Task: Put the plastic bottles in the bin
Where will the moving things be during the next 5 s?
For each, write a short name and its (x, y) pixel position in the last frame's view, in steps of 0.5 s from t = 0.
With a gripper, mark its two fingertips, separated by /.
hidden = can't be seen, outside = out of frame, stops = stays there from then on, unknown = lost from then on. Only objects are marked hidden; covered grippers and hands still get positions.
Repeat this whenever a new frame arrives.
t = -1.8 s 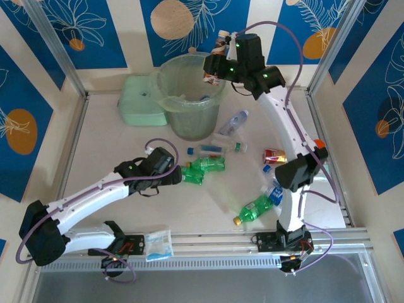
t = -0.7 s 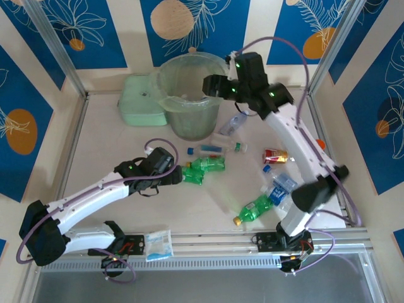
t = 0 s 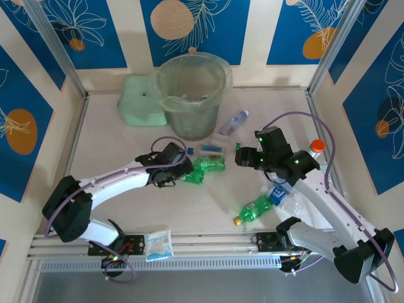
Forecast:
green plastic bottle: (186, 174) (187, 175) (187, 179) (181, 184) (175, 185) (180, 154) (188, 87) (186, 66) (194, 98) stops
robot's left gripper: (168, 178)/(187, 168) (174, 178)/(190, 165) (175, 181)/(191, 170) (171, 186)/(185, 177) (167, 186)/(178, 179) (176, 151)/(190, 148) (180, 75)/(196, 74) (178, 60)/(192, 59) (175, 59)/(195, 58) (174, 96)/(194, 101) (172, 154)/(190, 160)
robot's right gripper: (240, 156)/(258, 158) (242, 157)/(259, 159) (244, 159)/(261, 161) (249, 159)/(266, 162) (251, 159)/(267, 162) (254, 158)/(270, 161) (254, 157)/(270, 160) (255, 158)/(271, 162) (260, 162)/(276, 167) (264, 185)/(282, 193) (253, 202)/(271, 211)

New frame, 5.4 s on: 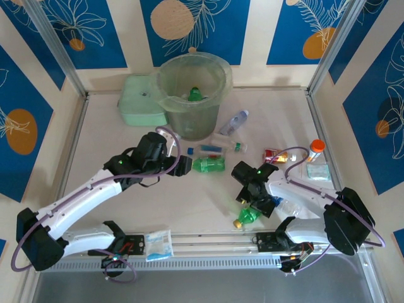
green bottle with yellow cap: (254, 211) (248, 208) (245, 190) (236, 120) (221, 67) (211, 68) (203, 87) stops
robot's left gripper: (172, 156)/(190, 162) (171, 159)/(188, 163) (169, 159)/(186, 163) (167, 161)/(185, 163) (167, 161)/(184, 164) (167, 162)/(185, 165) (172, 164)/(190, 168) (190, 161)/(207, 172) (200, 152)/(216, 166) (202, 159)/(216, 171) (203, 164)/(215, 175)
robot's right gripper: (247, 202)/(265, 212) (240, 201)/(254, 207) (240, 191)/(253, 196) (236, 108)/(249, 113) (212, 52)/(225, 54) (207, 58)/(223, 61) (212, 57)/(230, 60) (246, 114)/(264, 119) (261, 145)/(279, 152) (263, 146)/(280, 154) (265, 146)/(282, 154)

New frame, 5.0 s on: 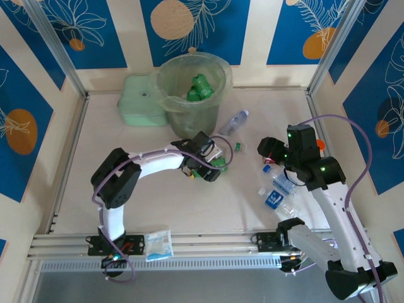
green bottle with yellow cap: (210, 169) (216, 147) (222, 126) (229, 105) (217, 99) (205, 93) stops
robot's left gripper: (203, 164)/(215, 175) (205, 170)/(214, 180) (214, 165)/(222, 175) (219, 104)/(233, 113) (191, 70)/(205, 71) (186, 69)/(206, 68) (189, 104)/(207, 109) (181, 169)/(197, 175) (178, 171)/(194, 176) stops
robot's right gripper: (265, 146)/(282, 154) (265, 146)/(283, 155) (268, 146)/(286, 155) (266, 149)/(282, 158) (260, 156)/(276, 164) (260, 157)/(276, 165) (271, 165)/(289, 176) (276, 154)/(291, 168) (273, 142)/(284, 156) (272, 147)/(283, 161) (268, 154)/(279, 166)

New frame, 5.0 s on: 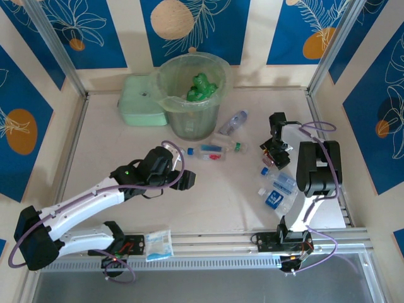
bottle with red and gold label: (276, 155) (276, 145) (252, 110) (221, 69) (206, 70) (195, 80) (183, 91) stops
clear bottle with blue label and white cap: (279, 203) (279, 203) (279, 203) (279, 203) (279, 203) (279, 203) (279, 203) (278, 203) (276, 202) (273, 193) (261, 190)
robot's left gripper: (177, 172)/(193, 177) (176, 171)/(192, 177) (173, 170)/(189, 175) (170, 170)/(187, 175) stops
robot's right gripper: (268, 154)/(279, 166) (270, 149)/(279, 157) (247, 97)/(259, 103) (212, 66)/(225, 70) (206, 73)/(223, 76) (245, 118)/(266, 122) (274, 171)/(292, 184) (267, 184)/(284, 197) (254, 193)/(273, 203) (244, 174)/(264, 183) (273, 184)/(289, 198)

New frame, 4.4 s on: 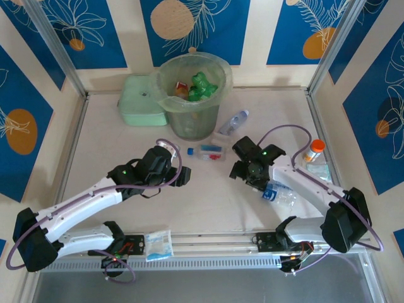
clear bottle with blue label and white cap: (276, 194) (264, 191) (251, 188) (243, 187) (242, 188) (242, 188) (242, 188) (240, 180) (227, 138) (200, 69) (194, 72)
robot's left gripper: (170, 167)/(187, 172) (170, 167)/(188, 172) (170, 167)/(188, 172) (176, 169)/(195, 176) (221, 169)/(234, 186) (238, 176)/(246, 193) (240, 186)/(245, 201) (239, 185)/(243, 197) (229, 122)/(239, 135) (196, 57)/(211, 62) (180, 62)/(200, 65)
robot's right gripper: (238, 177)/(257, 185) (275, 185)/(290, 199) (250, 180)/(268, 190) (240, 178)/(259, 187) (268, 169)/(285, 182) (280, 170)/(294, 186) (283, 171)/(296, 188) (282, 171)/(295, 188) (277, 170)/(289, 186) (255, 179)/(270, 191) (261, 181)/(277, 195)

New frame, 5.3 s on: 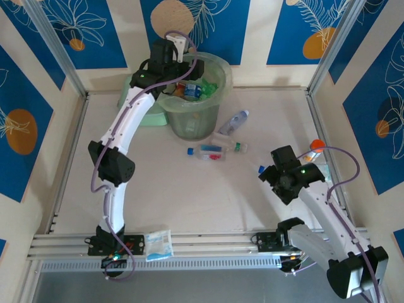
clear bottle with blue cap: (278, 177) (278, 176) (278, 176) (279, 173) (277, 171) (271, 165) (258, 118) (230, 65) (214, 75) (205, 82) (203, 84)
robot's left gripper: (179, 61)/(201, 65) (174, 102)/(193, 113) (174, 150)/(188, 159) (175, 153)/(189, 162) (174, 155)/(189, 162) (172, 155)/(187, 161) (167, 154)/(183, 158) (165, 155)/(181, 157) (162, 158)/(178, 161) stops
robot's right gripper: (267, 180)/(282, 195) (278, 168)/(290, 189) (279, 164)/(287, 185) (276, 164)/(284, 182) (271, 168)/(279, 178) (264, 161)/(274, 169) (252, 117)/(264, 123) (222, 67)/(234, 70) (204, 57)/(218, 59) (204, 65)/(223, 67) (233, 78)/(255, 82)

